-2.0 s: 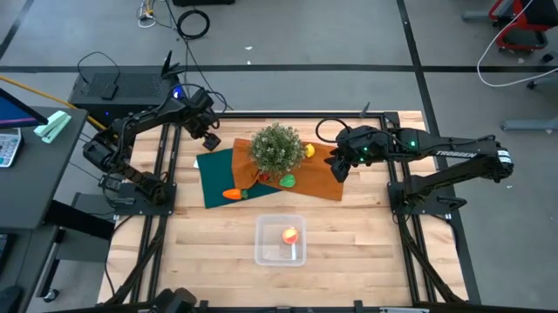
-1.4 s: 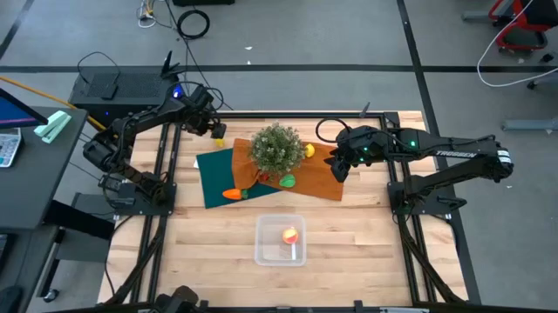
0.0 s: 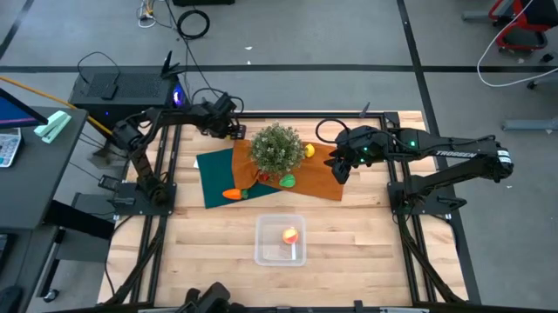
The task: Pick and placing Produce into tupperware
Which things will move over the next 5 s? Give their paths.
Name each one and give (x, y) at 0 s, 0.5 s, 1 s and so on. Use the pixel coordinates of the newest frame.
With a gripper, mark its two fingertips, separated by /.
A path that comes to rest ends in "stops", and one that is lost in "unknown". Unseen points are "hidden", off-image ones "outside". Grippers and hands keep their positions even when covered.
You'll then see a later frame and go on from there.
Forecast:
yellow lemon: (233, 134) (241, 121) (250, 107) (259, 102) (271, 127) (283, 152) hidden hidden hidden hidden hidden
robot's left gripper: (229, 137)/(238, 138) (242, 117)/(251, 119) (247, 101)/(255, 104) (258, 102)/(265, 107) (272, 125)/(277, 133) (279, 155)/(286, 163) (280, 192)/(286, 202) (285, 229)/(291, 240) (277, 240)/(287, 248) (274, 242)/(286, 246) (274, 245)/(285, 248)
robot's right gripper: (325, 162)/(329, 156) (325, 162)/(329, 156) (325, 162)/(329, 156) (326, 163)/(330, 157) (336, 163)/(340, 157) (346, 163)/(349, 156) (345, 175)/(349, 168) (349, 191)/(352, 185) (352, 197)/(354, 190) stops

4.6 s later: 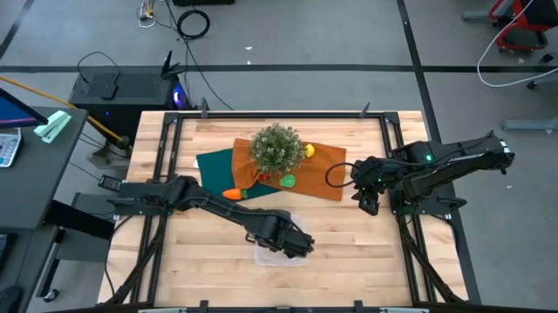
yellow lemon: hidden hidden hidden (277, 255) (289, 256) stops
robot's left gripper: (274, 242)/(286, 245) (274, 245)/(285, 248) (273, 247)/(285, 250) (271, 245)/(288, 250) (276, 240)/(291, 246) (262, 220)/(275, 228) (259, 195)/(270, 205) (232, 199)/(239, 205) (212, 187)/(216, 192) (210, 175)/(212, 182) (228, 167)/(228, 174)
robot's right gripper: (353, 198)/(354, 190) (353, 198)/(354, 190) (353, 198)/(354, 190) (353, 198)/(354, 190) (353, 198)/(354, 190) (353, 198)/(354, 190) (353, 198)/(355, 191) (351, 196)/(353, 189) (342, 196)/(345, 190) (337, 195)/(341, 190) (337, 195)/(341, 190)

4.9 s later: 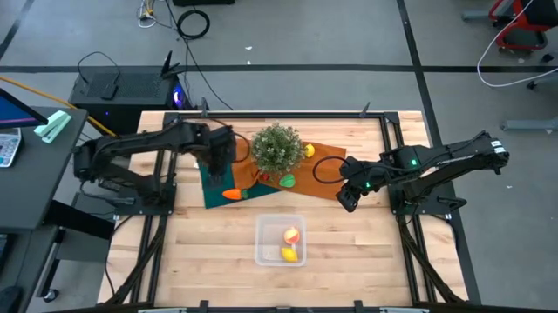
orange toy carrot: (235, 194) (235, 194) (235, 194) (235, 194) (235, 194) (235, 194) (235, 194) (235, 193) (239, 189) (248, 194) (256, 207)
robot's left gripper: (224, 166)/(224, 173) (231, 177)/(229, 186) (240, 188)/(240, 195) (232, 186)/(233, 199) (232, 185)/(232, 202) (234, 184)/(234, 200) (234, 187)/(234, 197) (231, 187)/(231, 196) (233, 183)/(234, 192) (245, 190)/(245, 198) (254, 208)/(255, 217)

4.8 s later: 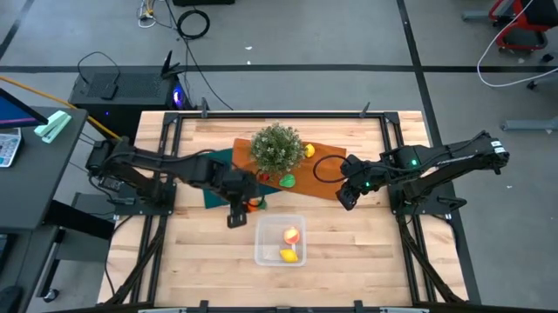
orange toy carrot: (253, 205) (261, 210) (282, 227) (291, 237) (285, 238) (278, 239) (276, 239) (277, 240) hidden hidden hidden
robot's left gripper: (250, 202)/(250, 211) (257, 210)/(259, 218) (277, 229)/(282, 235) (286, 241)/(291, 244) (278, 232)/(284, 237) (271, 236)/(278, 240) (272, 235)/(280, 239) (274, 236)/(282, 239) (275, 236)/(283, 239) (276, 236)/(287, 241) (275, 234)/(288, 240)
robot's right gripper: (337, 193)/(341, 188) (344, 199)/(348, 194) (367, 211)/(371, 203) (373, 217)/(376, 209) (373, 216)/(375, 208) (372, 215)/(375, 207) (372, 215)/(375, 207) (374, 218)/(376, 210) stops

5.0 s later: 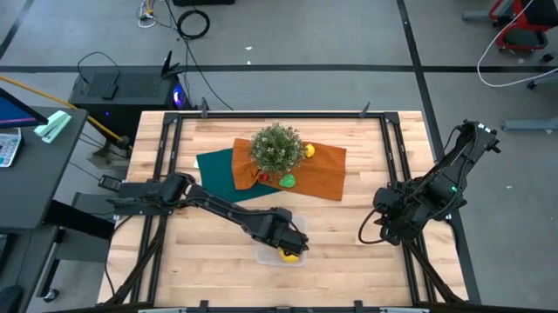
robot's left gripper: (275, 234)/(288, 240) (272, 204)/(283, 211) (268, 188)/(276, 196) (243, 195)/(250, 201) (246, 186)/(251, 191) (245, 192)/(249, 197) stops
robot's right gripper: (375, 222)/(377, 214) (374, 221)/(376, 213) (368, 215)/(372, 208) (366, 211)/(371, 205) (356, 193)/(362, 188) (343, 176)/(350, 173) (337, 152)/(343, 148) (322, 158)/(327, 155) (325, 159)/(329, 156) (328, 154)/(332, 150) (324, 155)/(332, 147)

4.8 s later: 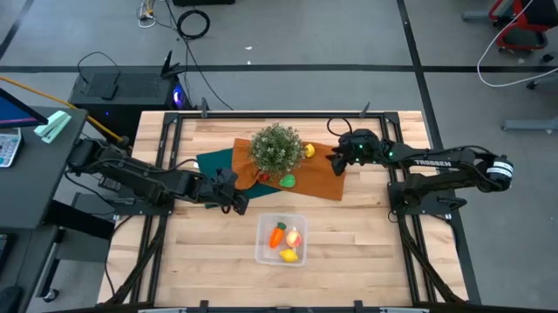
robot's right gripper: (326, 156)/(330, 151) (319, 155)/(331, 147) (307, 159)/(319, 145) (305, 156)/(318, 143) (303, 158)/(314, 143) (302, 158)/(313, 144) (301, 161)/(311, 148) (301, 157)/(311, 145) (301, 156)/(310, 144) stops

